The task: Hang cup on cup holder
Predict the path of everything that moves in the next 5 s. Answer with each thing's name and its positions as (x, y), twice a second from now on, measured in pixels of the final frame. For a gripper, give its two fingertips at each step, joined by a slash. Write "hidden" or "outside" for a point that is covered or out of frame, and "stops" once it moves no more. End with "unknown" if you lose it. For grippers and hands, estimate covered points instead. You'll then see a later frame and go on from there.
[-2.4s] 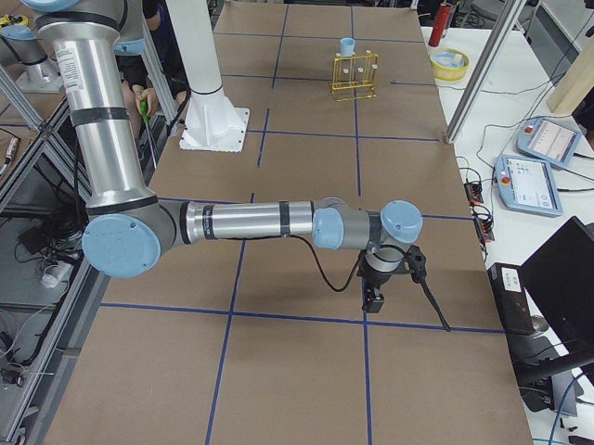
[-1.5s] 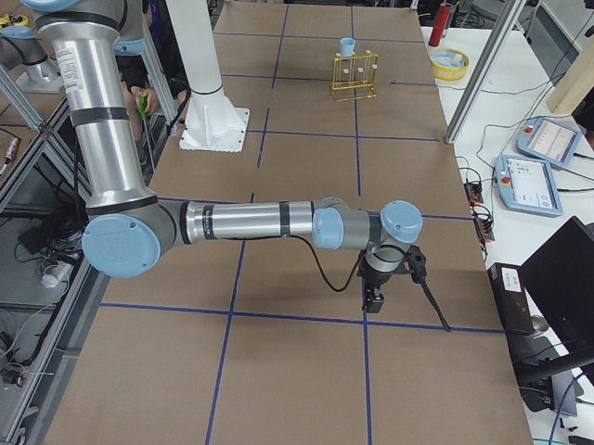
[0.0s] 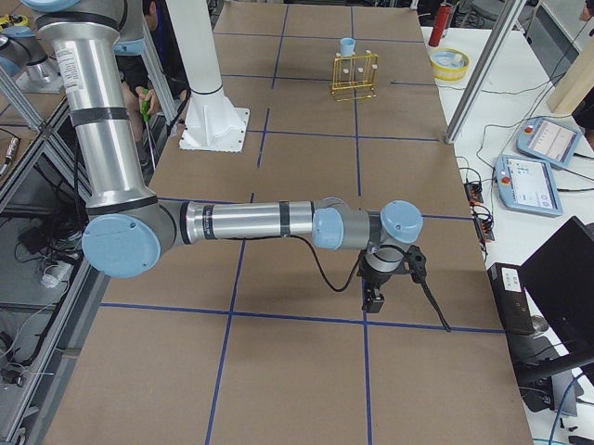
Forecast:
robot's left gripper: outside outside outside/(344, 0) outside/(348, 6) (352, 8)/(354, 15) (351, 21)/(355, 28) (345, 29)/(350, 36) (341, 32)/(344, 40) (336, 36)/(340, 45) (336, 40)/(339, 49) (335, 44)/(339, 53)

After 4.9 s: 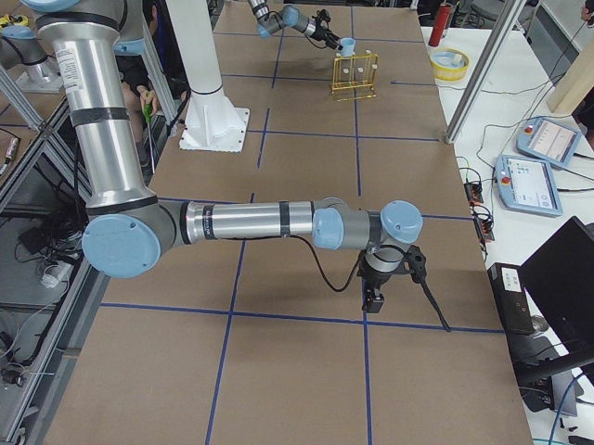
light blue cup: (347, 47) (347, 47) (347, 47) (349, 46) (350, 46) (350, 45) (350, 45) (350, 45) (351, 45) (351, 44) (350, 34)
robot's left gripper: (336, 44)/(339, 52) (335, 45)/(339, 55) (338, 46)/(342, 55) (344, 47)/(347, 56) (347, 48)/(351, 57) (347, 49)/(351, 59) (347, 51)/(350, 60) (346, 54)/(349, 62) (346, 56)/(349, 62) (349, 53)/(351, 59) (350, 44)/(352, 49)

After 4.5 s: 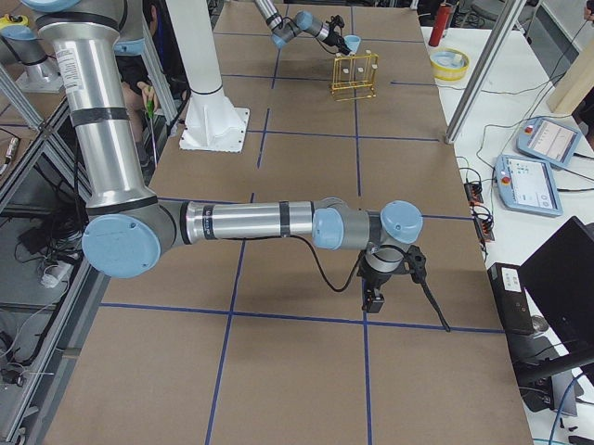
light blue cup: (351, 44) (350, 35) (350, 27) (348, 25) (347, 24) (347, 22) (346, 21) (349, 15) (347, 15) (346, 21) (344, 27)
robot's left gripper: (349, 53)/(351, 59) (350, 44)/(352, 50) (349, 36)/(350, 42) (350, 33)/(348, 42) (351, 29)/(346, 41) (350, 30)/(344, 42) (355, 19)/(348, 31) (356, 9)/(351, 19) (354, 7)/(350, 13) (351, 14)/(348, 18) (349, 24)/(346, 27)

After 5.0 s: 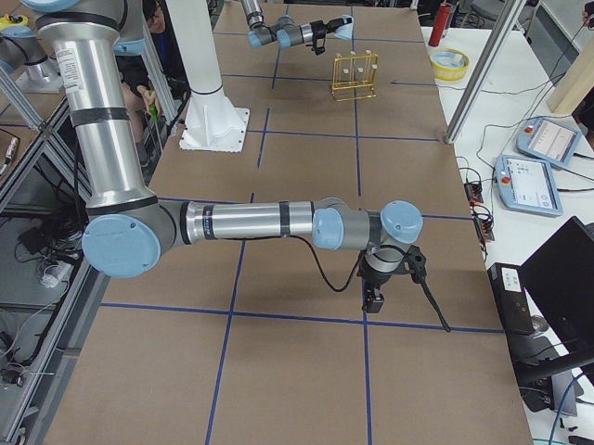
light blue cup: (344, 28) (343, 32) (341, 37) (339, 41) (339, 45) (339, 48) (340, 51) (339, 54) (339, 58) stops
robot's left gripper: (349, 24)/(346, 27) (349, 30)/(346, 32) (344, 34)/(342, 36) (342, 38)/(341, 39) (343, 44)/(341, 44) (343, 46)/(341, 47) (343, 49)/(342, 49) (344, 50)/(342, 51) (343, 51)/(341, 52) (343, 49)/(341, 50) (341, 39)/(339, 42)

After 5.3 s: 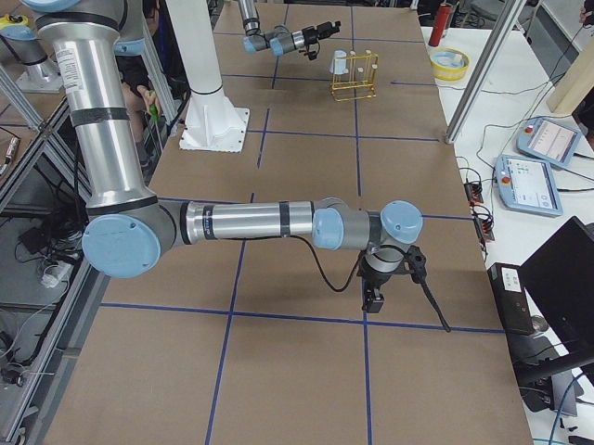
robot's left gripper: (338, 27)/(337, 33) (334, 12)/(334, 25) (332, 4)/(334, 24) (334, 10)/(334, 29) (331, 25)/(329, 35) (328, 34)/(324, 44) (329, 39)/(323, 46) (325, 34)/(322, 41) (332, 17)/(330, 25) outside/(336, 2) outside

